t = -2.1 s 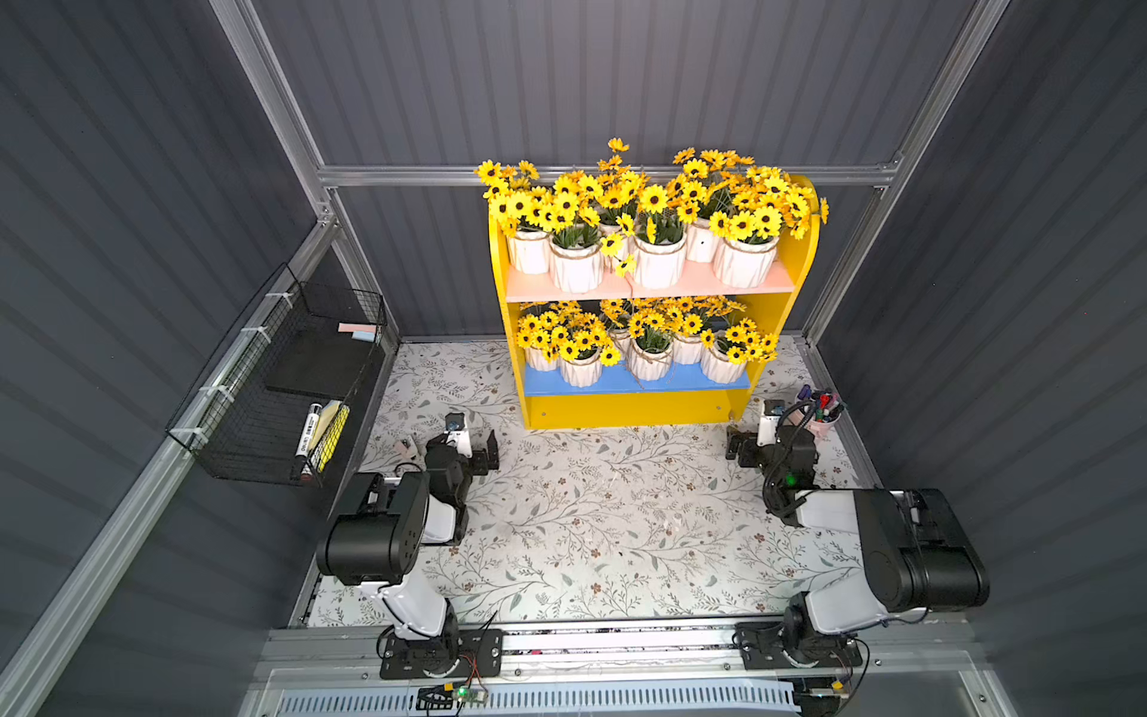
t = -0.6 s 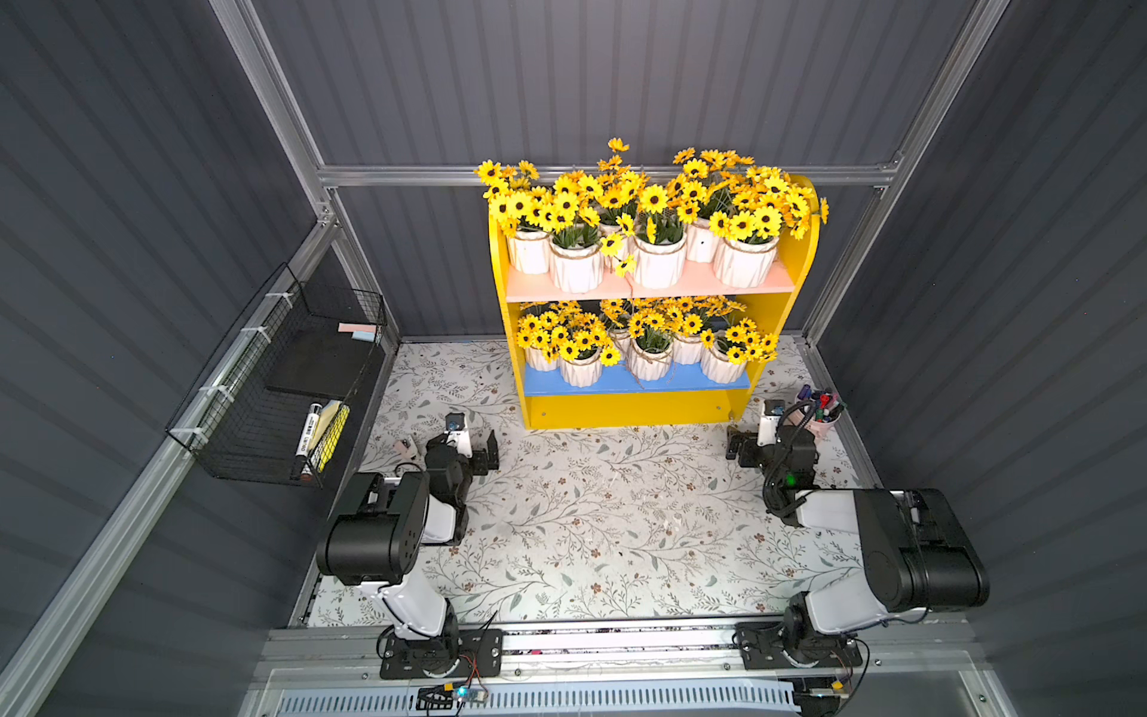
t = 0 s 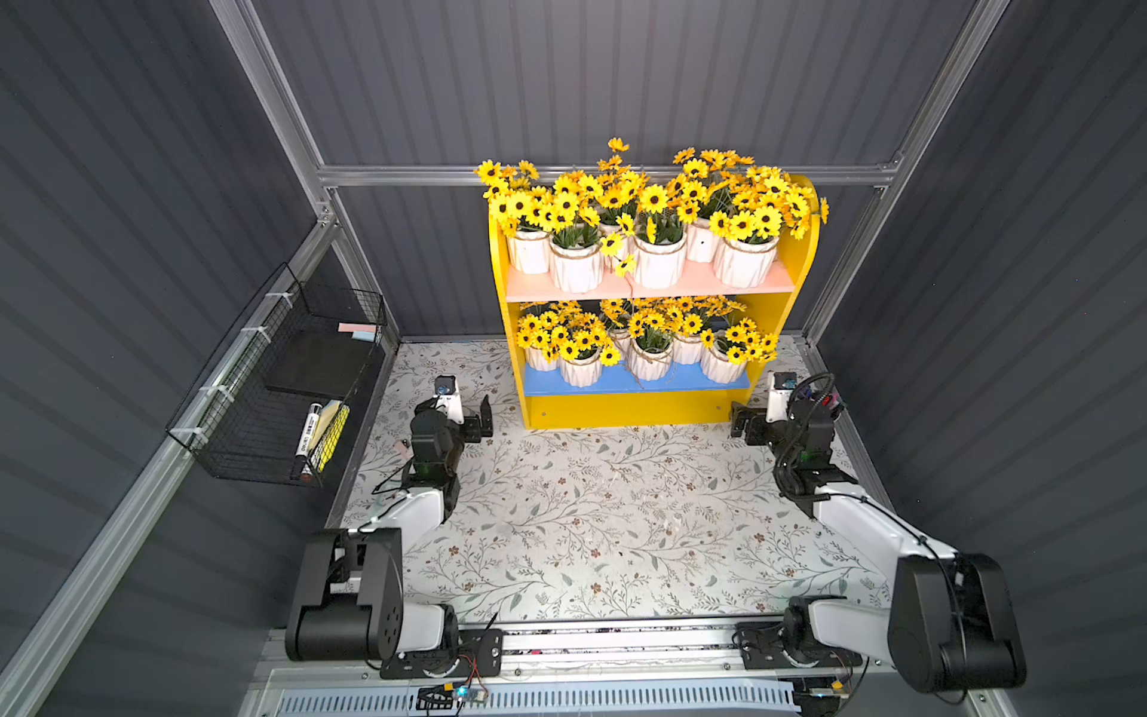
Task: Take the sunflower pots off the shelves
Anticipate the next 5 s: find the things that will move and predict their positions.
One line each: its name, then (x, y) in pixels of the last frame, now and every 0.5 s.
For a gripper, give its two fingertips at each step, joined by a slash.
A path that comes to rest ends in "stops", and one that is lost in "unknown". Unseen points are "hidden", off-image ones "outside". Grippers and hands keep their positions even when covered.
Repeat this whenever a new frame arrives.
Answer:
robot's left gripper: (440, 397)/(486, 398) (430, 376)/(475, 366) (473, 348)/(514, 347) (553, 346)/(584, 364) (562, 355)/(590, 379) (562, 358)/(591, 383) (562, 359)/(590, 385) stops
robot's right gripper: (736, 402)/(780, 400) (762, 401)/(801, 415) (747, 367)/(797, 368) (748, 299)/(804, 295) (729, 260)/(785, 253) (727, 247)/(782, 242) (721, 242)/(774, 236) stops

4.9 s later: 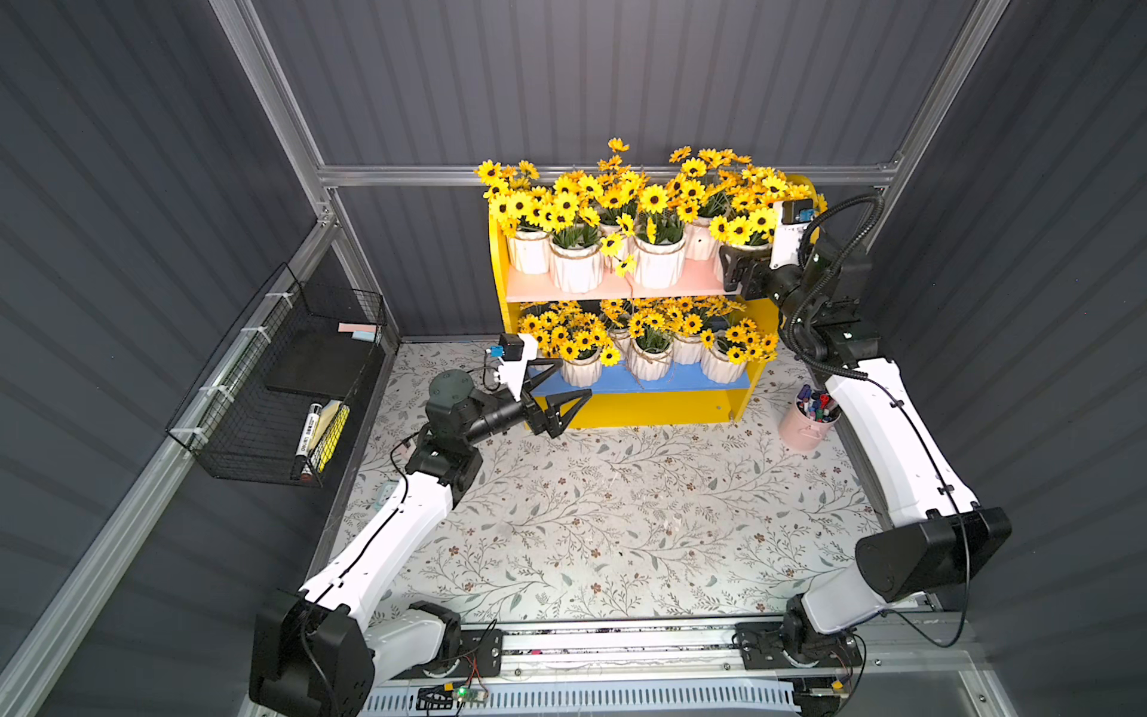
white sunflower pot: (760, 228) (771, 228) (772, 229) (760, 240) (698, 302) (635, 366) (585, 419) (567, 433) stops
robot's left gripper: (564, 363)/(591, 393) (564, 363)/(591, 393) (564, 363)/(591, 393) (560, 361)/(589, 389) (533, 353)/(572, 373) (516, 368)/(558, 378) (484, 389)/(530, 389) (476, 392)/(524, 392) stops
robot's right gripper: (722, 246)/(771, 238) (734, 248)/(784, 238) (733, 250)/(782, 240) (724, 263)/(772, 250) (668, 335)/(709, 311) (616, 394)/(649, 366) (575, 447)/(603, 419) (555, 460)/(581, 434) (546, 460)/(572, 434) (543, 452)/(570, 429) (547, 466)/(575, 441)

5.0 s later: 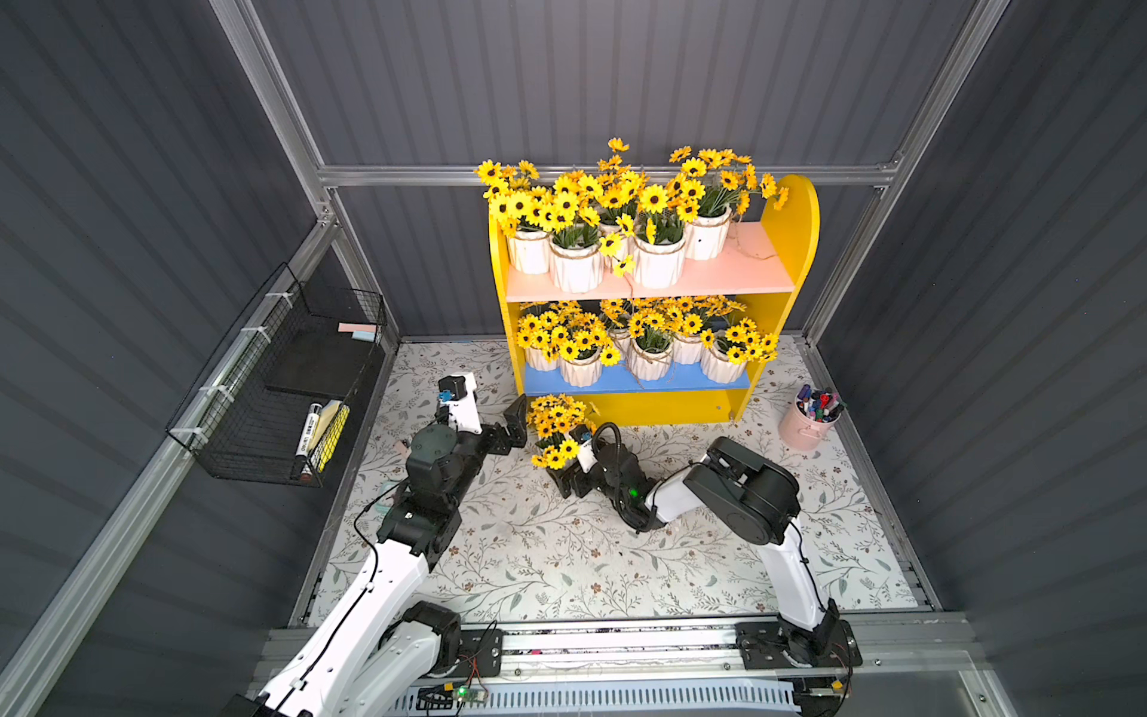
robot's left gripper: (478, 395)/(526, 398) (486, 397)/(532, 401) (513, 366)/(556, 377) (577, 360)/(613, 387) (548, 370)/(590, 396) (524, 359)/(569, 382) stops
robot's right gripper: (547, 466)/(575, 441) (565, 478)/(594, 451) (596, 457)/(631, 429) (648, 387)/(696, 364) (674, 320)/(729, 301) (659, 267)/(711, 248) (642, 253)/(690, 235) (634, 247)/(680, 229) (631, 246)/(674, 229) (632, 247)/(675, 229) (639, 254)/(683, 234)

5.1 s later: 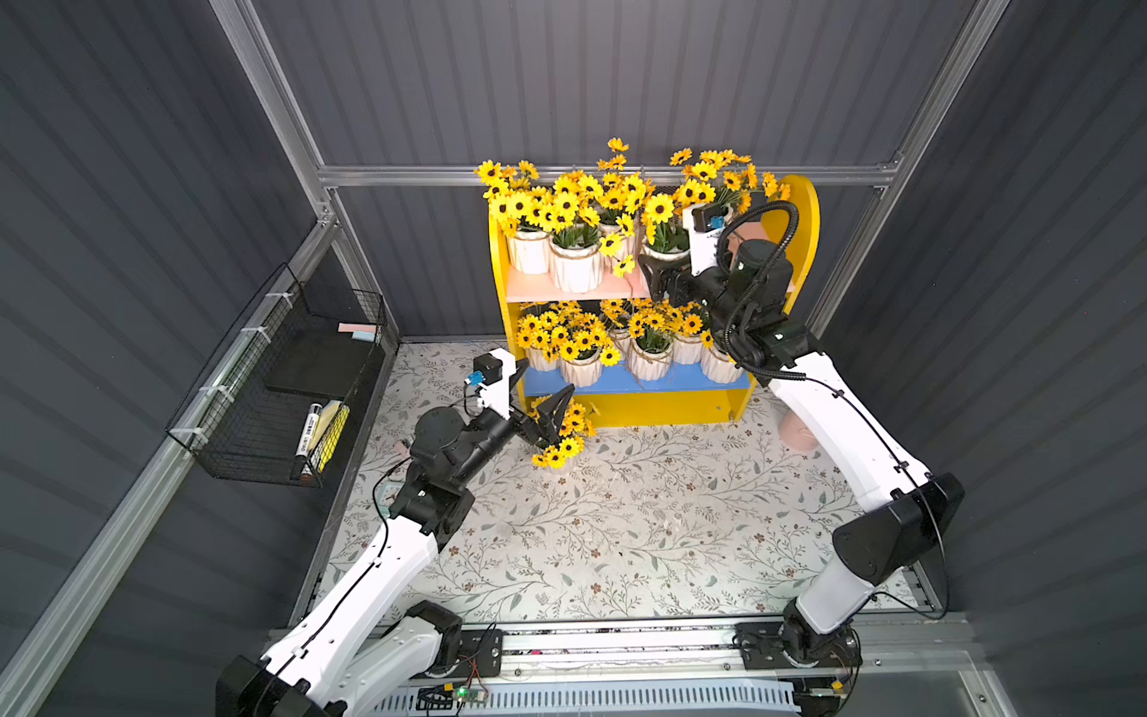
white sunflower pot: (670, 238) (677, 242) (686, 247) (685, 263) (675, 278) (670, 281) (681, 257) (701, 206) (703, 221) (654, 339) (625, 421)
white sunflower pot: (719, 206) (722, 208) (724, 210) (722, 215) (718, 222) (716, 227) stops
robot's left gripper: (529, 361)/(572, 386) (534, 363)/(576, 389) (540, 366)/(581, 393) (545, 367)/(584, 395) (550, 369)/(587, 396) (559, 372)/(593, 395) (552, 367)/(586, 390) (551, 365)/(585, 389) (548, 365)/(582, 388) (544, 363)/(579, 388) (519, 362)/(561, 376)
robot's right gripper: (641, 255)/(685, 235) (648, 256)/(693, 235) (657, 263)/(703, 242) (659, 269)/(706, 246) (643, 310)/(689, 279) (635, 304)/(682, 275) (661, 269)/(711, 241) (681, 209)/(736, 181) (665, 242)/(716, 206) (621, 379)/(659, 341) (613, 442)/(647, 419)

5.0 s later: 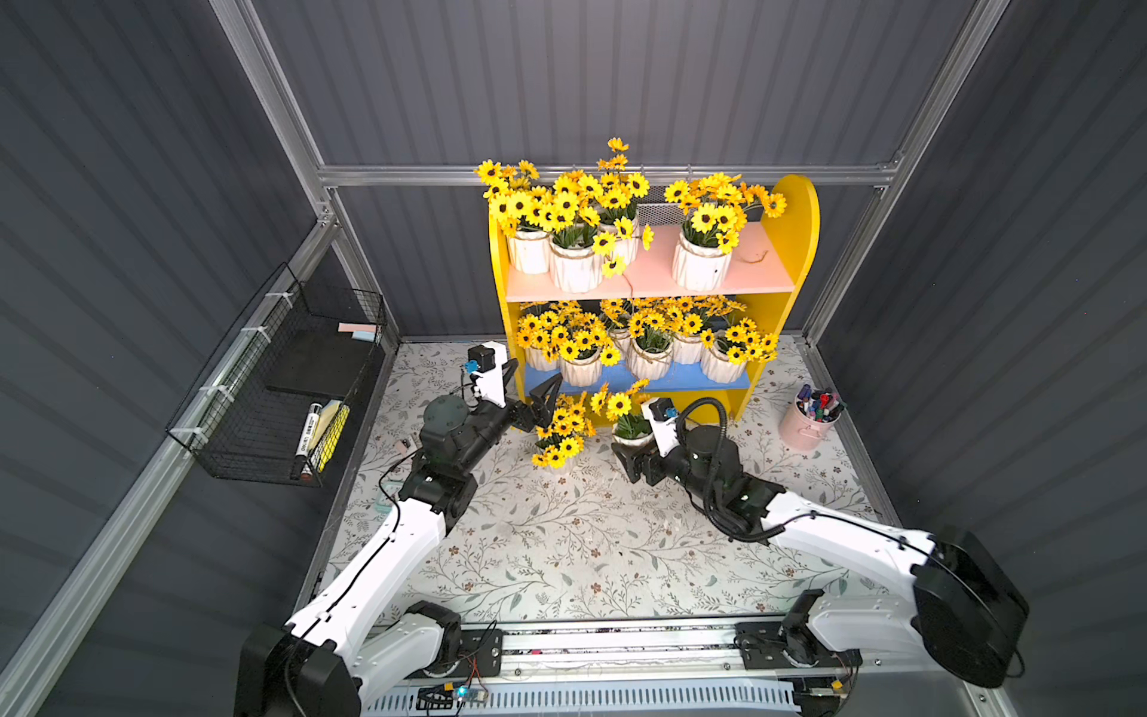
white sunflower pot: (625, 421) (611, 437) (600, 439) stops
robot's left gripper: (519, 362)/(561, 376) (522, 368)/(563, 382) (523, 368)/(564, 382) (526, 369)/(567, 384) (530, 371)/(570, 386) (531, 371)/(571, 388) (533, 373)/(572, 390) (539, 375)/(577, 394) (541, 375)/(580, 395) (541, 375)/(580, 395) (573, 375)/(608, 400)
robot's right gripper: (613, 442)/(647, 419) (600, 454)/(632, 436) (585, 454)/(618, 437) (580, 449)/(613, 435) (579, 460)/(614, 444) (586, 472)/(622, 452) (589, 467)/(625, 445) (610, 486)/(637, 470) (605, 472)/(623, 462) (610, 466)/(631, 454) (646, 401)/(692, 380)

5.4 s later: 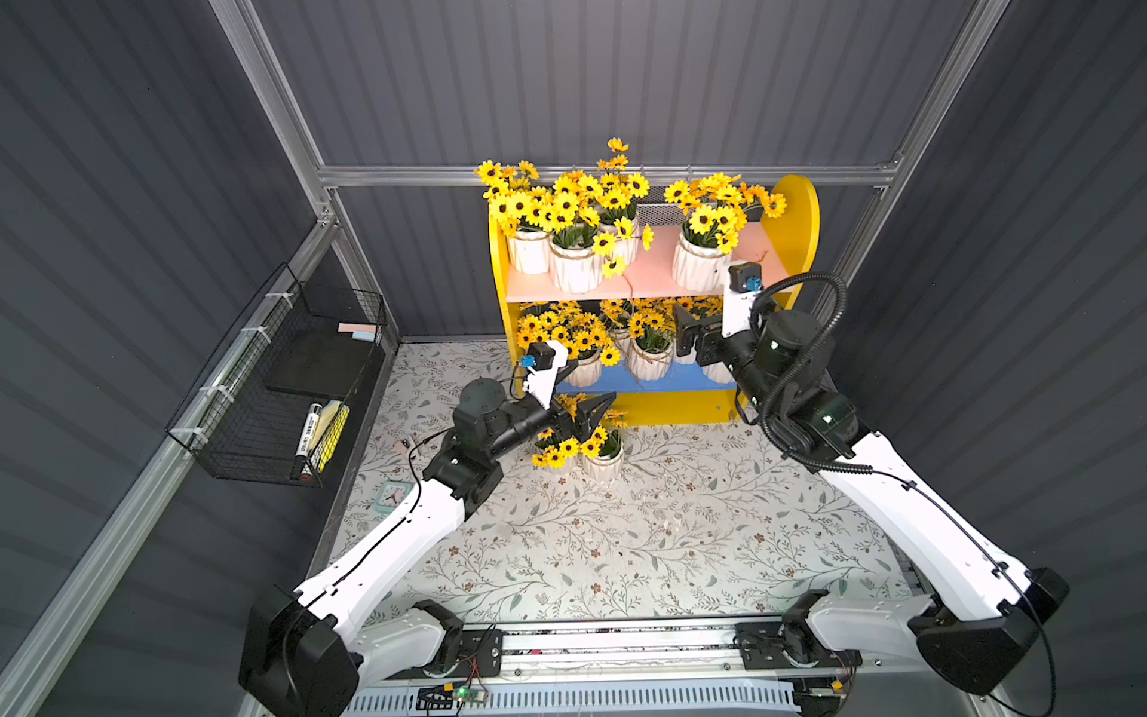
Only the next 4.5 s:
white sunflower pot: (713, 233) (713, 233) (713, 233) (711, 231) (710, 231) (710, 233) (715, 231) (686, 292) (709, 368) (700, 424)
robot's left gripper: (580, 364)/(616, 395) (578, 375)/(613, 407) (577, 374)/(613, 406) (575, 375)/(611, 407) (573, 373)/(610, 406) (572, 373)/(609, 406) (572, 373)/(609, 406) (572, 373)/(609, 406) (603, 395)/(636, 428) (605, 401)/(640, 432)
robot's right gripper: (675, 304)/(732, 290) (686, 256)/(743, 243) (681, 252)/(734, 238) (674, 240)/(724, 226) (674, 241)/(722, 227) (674, 243)/(721, 227) (669, 243)/(720, 221) (646, 318)/(695, 287) (668, 388)/(716, 360) (666, 440)/(709, 422)

